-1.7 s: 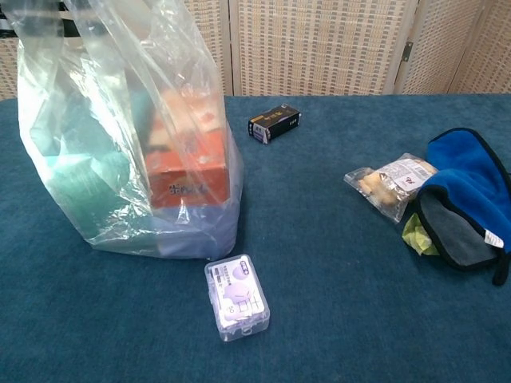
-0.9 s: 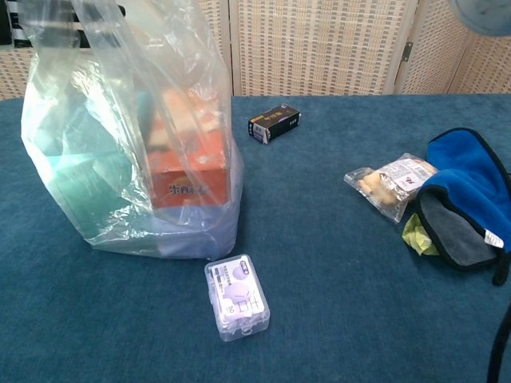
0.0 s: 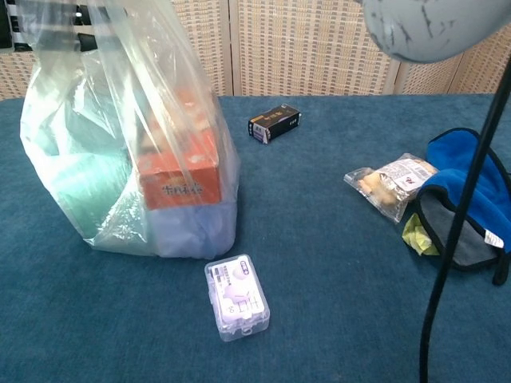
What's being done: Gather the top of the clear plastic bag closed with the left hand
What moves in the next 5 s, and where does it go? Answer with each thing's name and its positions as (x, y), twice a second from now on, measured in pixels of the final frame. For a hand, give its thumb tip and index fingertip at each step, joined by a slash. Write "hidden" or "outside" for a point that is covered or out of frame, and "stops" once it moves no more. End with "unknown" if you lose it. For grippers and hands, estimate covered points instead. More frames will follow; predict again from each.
left robot hand: (100, 0)/(120, 3) (107, 0)/(137, 1) (111, 0)/(144, 8) outside outside outside outside outside outside outside outside

